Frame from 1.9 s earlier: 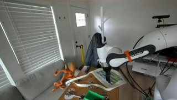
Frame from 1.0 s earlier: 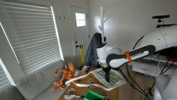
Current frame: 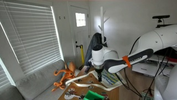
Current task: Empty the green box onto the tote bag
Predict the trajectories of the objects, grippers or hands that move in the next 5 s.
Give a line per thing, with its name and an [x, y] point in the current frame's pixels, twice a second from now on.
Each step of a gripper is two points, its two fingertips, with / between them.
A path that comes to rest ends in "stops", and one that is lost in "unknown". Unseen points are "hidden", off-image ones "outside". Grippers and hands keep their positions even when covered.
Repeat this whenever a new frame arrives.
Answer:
green box: [93, 98] [93, 98] [93, 98] [93, 98] [93, 98] [88, 99] [90, 90] [91, 80] [94, 70] [98, 66] [103, 69]
small dark blue item: hidden hidden hidden hidden hidden hidden hidden hidden [96, 72] [100, 68] hidden
gripper: [99, 72]/[100, 81] [94, 80]/[96, 89] [89, 89]/[94, 98] [86, 87]/[92, 94] [86, 93]/[89, 96] [86, 96]/[86, 96] [86, 79]/[86, 80] [90, 72]/[90, 73] [95, 62]/[96, 63] [99, 58]/[100, 59] [104, 60]/[104, 60]

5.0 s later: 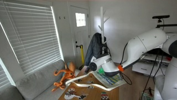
green box: [103, 69] [103, 67] [103, 64] [103, 62] [100, 63] [99, 69] [97, 75] [91, 79] [85, 84] [80, 88] [82, 90]
gripper: [104, 60]/[104, 60] [102, 61]/[102, 61] [100, 59]/[100, 59] [97, 58]/[97, 58] [95, 57]/[96, 57] [98, 54]/[99, 54] [96, 63]/[97, 63] [91, 72]/[91, 72] [86, 75]/[87, 76] [81, 79]/[81, 80] [86, 81]/[87, 81]

